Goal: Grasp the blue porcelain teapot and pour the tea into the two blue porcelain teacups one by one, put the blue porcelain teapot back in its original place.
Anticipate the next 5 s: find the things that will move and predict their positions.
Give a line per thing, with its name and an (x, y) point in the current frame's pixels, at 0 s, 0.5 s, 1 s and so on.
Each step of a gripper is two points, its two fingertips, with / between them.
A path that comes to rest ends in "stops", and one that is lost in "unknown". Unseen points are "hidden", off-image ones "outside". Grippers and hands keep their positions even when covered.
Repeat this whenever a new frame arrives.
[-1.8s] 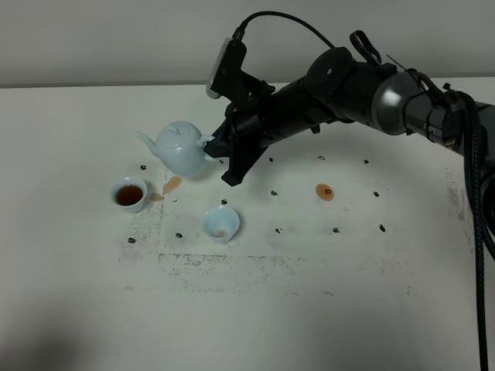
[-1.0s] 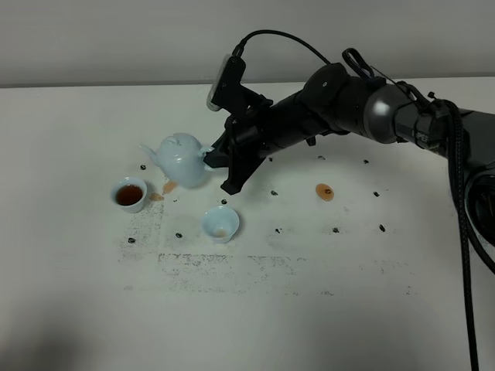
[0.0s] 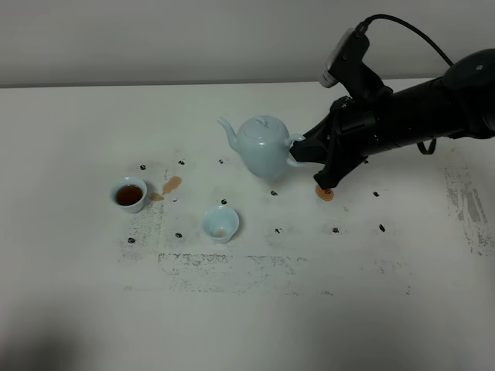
pale blue porcelain teapot: (263, 146) (295, 189) (298, 207) (291, 205) (276, 209) (274, 208) (272, 208) (270, 204) (273, 207) stops
black robot gripper: (291, 152)/(294, 146) (320, 192)/(323, 185) (321, 209)/(324, 202) (313, 206)/(316, 199) (297, 206)/(299, 199) (294, 205)/(295, 197) (290, 203)/(291, 195) (287, 199)/(288, 192) (288, 201)/(290, 193) stops

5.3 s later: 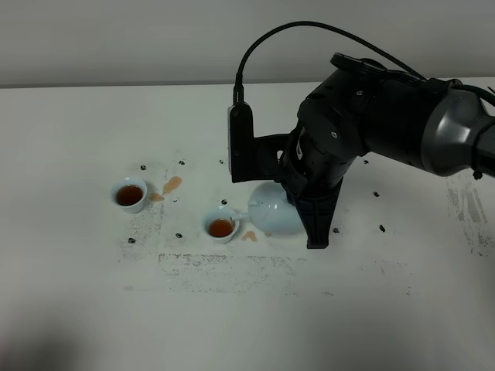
pale blue porcelain teapot: (275, 207) (267, 206) (267, 204) (267, 202) (266, 201) (265, 201) (264, 201) (256, 194) (254, 189) (263, 189) (272, 189)
black robot gripper: (289, 201)/(291, 193) (280, 199)/(282, 192) (280, 197)/(282, 189) (279, 194)/(282, 187) (278, 192)/(281, 185) (277, 193)/(279, 185) (276, 193)/(278, 185) (272, 188)/(274, 181) (274, 185)/(276, 179) (285, 189)/(287, 183) (294, 193)/(298, 187)

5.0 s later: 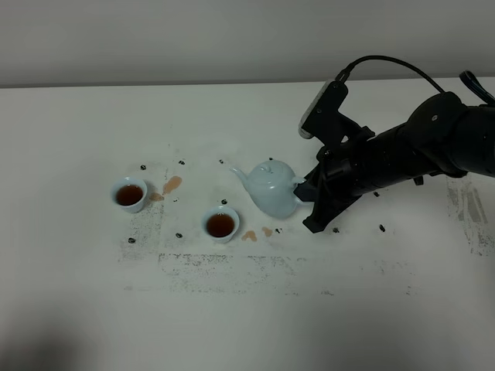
pale blue porcelain teapot: (272, 189) (271, 189) (270, 197) (279, 181) (288, 165) (312, 175) (335, 185) (346, 187) (356, 188) (364, 187) (350, 200)
black robot gripper: (295, 192)/(298, 186) (292, 194)/(296, 187) (292, 201)/(295, 195) (302, 187)/(306, 181) (312, 174)/(316, 168) (332, 186)/(337, 180) (352, 197)/(358, 193) (361, 199)/(367, 195) (371, 200)/(378, 195) (378, 199)/(385, 193) (361, 215)/(369, 211)

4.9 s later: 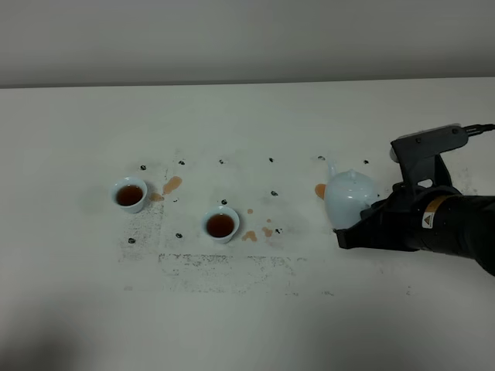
pale blue porcelain teapot: (351, 200) (344, 198) (338, 201) (337, 211) (338, 212) stops
black robot gripper: (362, 214)/(370, 210) (355, 217)/(364, 214) (350, 224)/(359, 222) (349, 235)/(358, 232) (350, 236)/(359, 234) (352, 237)/(361, 235) (346, 237)/(366, 230) (340, 237)/(375, 224) (351, 250)/(389, 236) (364, 246)/(406, 233) (390, 209)/(432, 202)

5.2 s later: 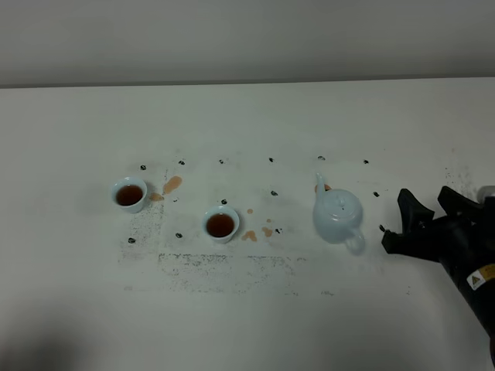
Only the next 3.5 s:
black robot gripper: (403, 190)/(444, 188) (364, 150)/(375, 143) (429, 143)/(460, 136) outside outside outside outside outside

